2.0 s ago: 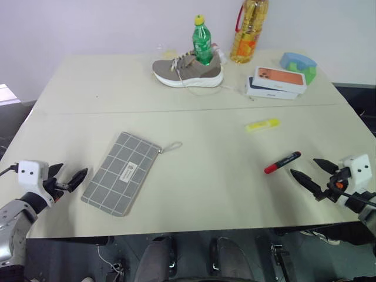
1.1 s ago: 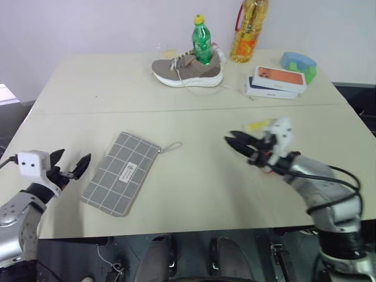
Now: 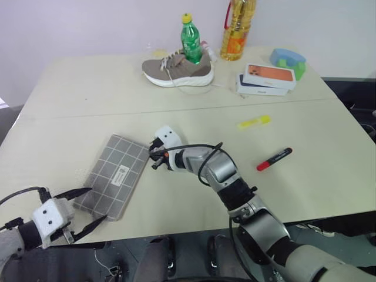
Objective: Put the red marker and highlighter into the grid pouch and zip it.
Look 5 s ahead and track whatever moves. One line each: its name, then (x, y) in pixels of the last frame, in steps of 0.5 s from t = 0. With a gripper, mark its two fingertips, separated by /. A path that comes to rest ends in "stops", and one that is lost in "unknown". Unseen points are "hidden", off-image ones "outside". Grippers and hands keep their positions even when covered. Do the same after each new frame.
gray grid pouch: (113, 177) (111, 178) (110, 179) (112, 178) (109, 177) (116, 167) (156, 152) (167, 150) (170, 149) (183, 141) (199, 130)
yellow highlighter: (254, 122) (253, 122) (251, 122) (251, 123) (251, 123) (253, 123) (255, 123) (255, 123) (256, 123) (258, 124) (262, 125)
red-capped black marker: (274, 159) (273, 159) (272, 159) (272, 159) (271, 159) (273, 159) (275, 160) (276, 160) (277, 160) (279, 161) (282, 162)
left gripper: (92, 189)/(107, 215) (97, 193)/(108, 223) (98, 192)/(109, 222) (97, 191)/(109, 220) (107, 183)/(112, 209) (117, 180)/(115, 188) (150, 163)/(148, 171) (160, 161)/(158, 169) (164, 161)/(161, 168) (179, 154)/(176, 160) (191, 141)/(190, 146)
right gripper: (149, 151)/(153, 147) (146, 153)/(150, 150) (139, 156)/(143, 153) (140, 154)/(144, 151) (140, 154)/(143, 151) (141, 149)/(145, 146) (184, 147)/(198, 134) (193, 143)/(204, 134) (194, 142)/(197, 140) (189, 151)/(191, 148) (187, 156)/(191, 150)

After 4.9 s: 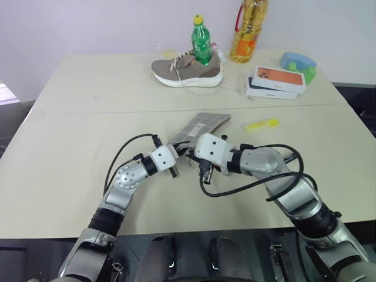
gray grid pouch: (198, 130) (201, 127) (192, 126) (193, 126) (193, 125) (187, 124) (187, 126) (187, 126) (187, 126) (187, 126) (190, 129)
yellow highlighter: (262, 125) (262, 125) (261, 125) hidden (256, 121) (230, 118) (222, 120) (229, 115) (227, 118) (227, 119) (225, 126)
left gripper: (191, 142)/(189, 147) (193, 137)/(192, 142) (185, 136)/(184, 141) (186, 135)/(185, 140) (186, 133)/(185, 139) (173, 133)/(176, 138) (170, 134)/(175, 139) (171, 135)/(175, 140) (172, 135)/(176, 140) stops
right gripper: (186, 155)/(189, 151) (191, 163)/(199, 144) (248, 120)/(265, 118) (250, 123)/(261, 119) (251, 124)/(258, 119) (231, 126)/(237, 120) (223, 128)/(230, 119) (230, 123)/(237, 115) (230, 126)/(236, 118) (230, 127)/(236, 118) (227, 133)/(233, 123)

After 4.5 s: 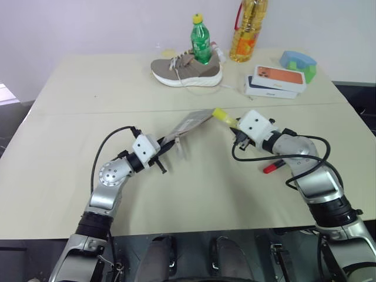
gray grid pouch: (187, 126) (190, 129) (192, 132) (196, 139) (203, 134) (211, 128) (216, 128) (217, 129) (217, 128) (215, 127) (214, 125)
yellow highlighter: (227, 119) (225, 126) (222, 132) (217, 142) hidden hidden hidden hidden hidden hidden hidden
red-capped black marker: (281, 163) (281, 163) (281, 163) (281, 163) (281, 162) (282, 162) (281, 162) (279, 161) (276, 157) (269, 148) (262, 139)
left gripper: (172, 135)/(176, 140) (174, 137)/(177, 143) (176, 139)/(178, 145) (183, 147)/(182, 153) (188, 142)/(189, 148) (194, 138)/(196, 143) (199, 137)/(202, 143) (200, 139)/(203, 144) (200, 138)/(203, 143) (198, 136)/(201, 141) (196, 134)/(199, 139)
right gripper: (230, 127)/(236, 118) (227, 133)/(233, 123) (225, 139)/(229, 129) (221, 147)/(223, 136) (248, 139)/(259, 134) (275, 132)/(295, 131) (287, 148)/(302, 144) (282, 162)/(289, 155) (274, 158)/(279, 153) (267, 146)/(272, 142) (260, 134)/(265, 131)

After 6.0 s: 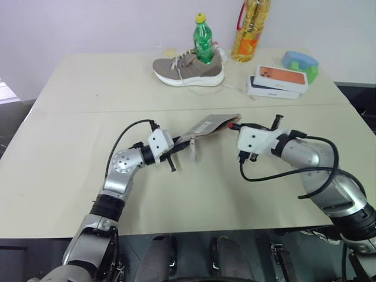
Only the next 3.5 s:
gray grid pouch: (207, 127) (212, 138) (214, 143) (216, 127) (220, 115) (219, 117) (214, 132) (208, 149)
red-capped black marker: (248, 128) (238, 138) (232, 141) (225, 124) (222, 116) (220, 116) hidden hidden
left gripper: (187, 136)/(191, 142) (193, 144)/(196, 150) (196, 148)/(198, 155) (197, 132)/(200, 138) (200, 121)/(203, 127) (199, 123)/(201, 129) (194, 132)/(198, 136) (164, 144)/(173, 156)
right gripper: (239, 130)/(241, 125) (225, 143)/(231, 133) (211, 150)/(222, 134) (209, 141)/(223, 123) (199, 140)/(215, 127) (222, 127)/(229, 122) (262, 122)/(266, 119) (266, 146)/(278, 134)

